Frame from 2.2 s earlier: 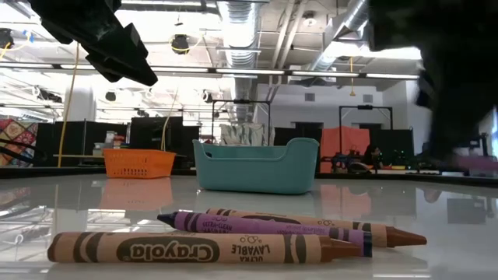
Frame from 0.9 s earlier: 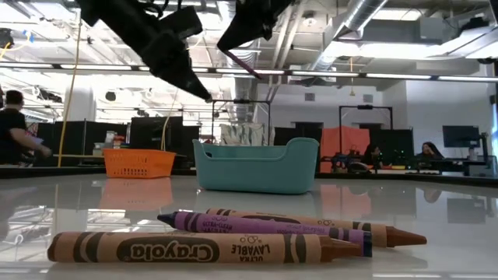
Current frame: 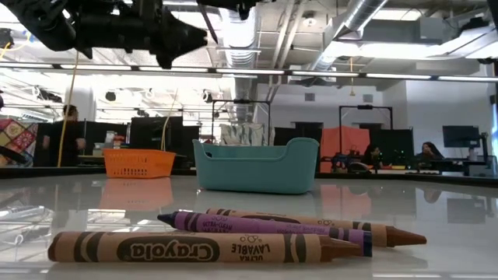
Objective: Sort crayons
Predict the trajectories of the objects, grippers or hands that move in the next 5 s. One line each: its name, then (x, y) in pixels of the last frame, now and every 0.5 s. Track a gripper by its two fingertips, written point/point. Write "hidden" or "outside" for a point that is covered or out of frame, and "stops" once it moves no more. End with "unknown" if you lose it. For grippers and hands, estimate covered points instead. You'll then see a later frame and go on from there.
pink crayon: (207, 21) (206, 13) (200, 16) (198, 19) (198, 29) (151, 107) hidden hidden hidden hidden hidden
left gripper: (207, 43)/(207, 33) (208, 29)/(206, 18) (209, 29)/(208, 18) (209, 31)/(209, 23) (209, 40)/(209, 35) (153, 117)/(156, 114) (138, 151)/(142, 149) (137, 153)/(144, 152) (136, 153)/(150, 151) (147, 118)/(157, 112) (151, 100)/(158, 91)
right gripper: (197, 0)/(200, 4) (198, 0)/(201, 0) (192, 0)/(195, 2) (189, 0)/(192, 3) (191, 5)/(193, 11) (232, 73)/(237, 79) (258, 88)/(263, 93) (341, 57)/(346, 61) (454, 72)/(460, 76) outside outside

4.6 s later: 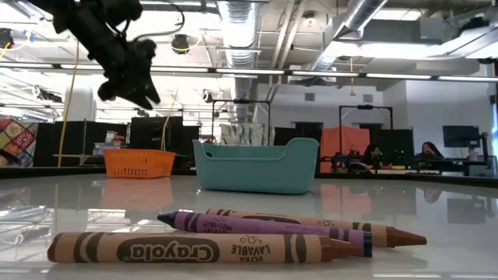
teal crayon: hidden hidden hidden hidden hidden (495, 117) (366, 86) (307, 61) (291, 86) (275, 110) (258, 134)
left gripper: (150, 110)/(159, 103) (152, 97)/(158, 88) (153, 85)/(158, 74) (155, 74)/(158, 61) (157, 68)/(159, 55) (155, 68)/(154, 53) (151, 95)/(156, 91) (128, 101)/(134, 97) outside outside outside
right gripper: outside outside outside outside outside outside (356, 82)/(363, 86) (300, 57)/(305, 62) (284, 82)/(289, 87) (267, 108)/(273, 113) (251, 133)/(257, 138)

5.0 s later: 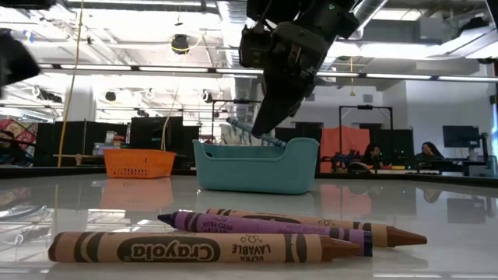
right gripper: (251, 133)/(257, 138) (251, 132)/(258, 141) (251, 132)/(258, 142) (251, 132)/(257, 141) (251, 132)/(256, 139) (251, 132)/(256, 139) (251, 132)/(256, 139) (251, 132)/(256, 139) (251, 130)/(256, 136) (254, 122)/(263, 126) (291, 113)/(315, 111)

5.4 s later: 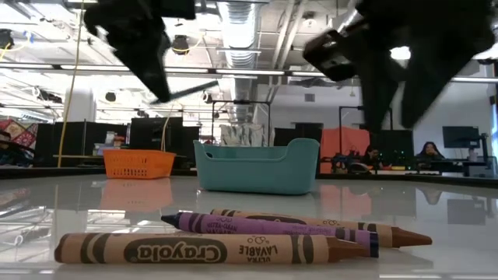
left gripper: (164, 102)/(169, 98) (191, 117)/(195, 114) (216, 128)/(220, 124) (210, 124)/(215, 121) (202, 124)/(206, 120) (111, 99)/(118, 96) (20, 74)/(29, 72) outside outside outside outside
right gripper: (373, 132)/(407, 128) (397, 136)/(435, 133) (424, 138)/(468, 138) (419, 140)/(461, 138) (421, 140)/(462, 138) (393, 103)/(425, 99) (366, 66)/(388, 60) (365, 67)/(387, 61) (387, 53)/(417, 45) (397, 46)/(429, 37) (401, 42)/(435, 33)

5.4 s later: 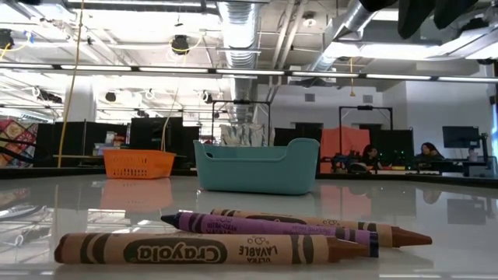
teal crayon: hidden hidden (104, 71) (232, 89) (255, 142) (253, 158) hidden hidden hidden hidden hidden
left gripper: outside outside (110, 77)/(118, 73) (238, 93)/(243, 89) (260, 146)/(264, 142) (257, 160)/(261, 157) (254, 163)/(261, 158) (258, 116)/(264, 111) (255, 52)/(261, 47) (248, 35)/(255, 30) (244, 30)/(251, 25)
right gripper: (405, 39)/(440, 29) (403, 42)/(437, 33) (403, 49)/(435, 41) (434, 104)/(463, 103) (476, 85)/(492, 85) outside outside outside outside outside outside

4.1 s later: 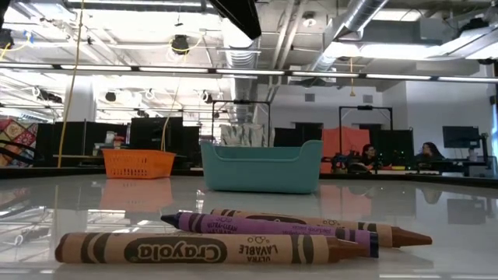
teal crayon: hidden hidden hidden hidden hidden hidden hidden (324, 115) (275, 132) hidden hidden
left gripper: (254, 40)/(260, 34) (247, 34)/(254, 29) (243, 29)/(251, 24) (234, 30)/(241, 25) (220, 35)/(227, 31) (193, 36)/(200, 32) (117, 22)/(124, 19) (72, 14)/(79, 11) outside outside outside
right gripper: outside outside outside outside outside outside outside (313, 110)/(319, 114) (265, 127)/(270, 132) (247, 136)/(253, 141) (250, 139)/(256, 144)

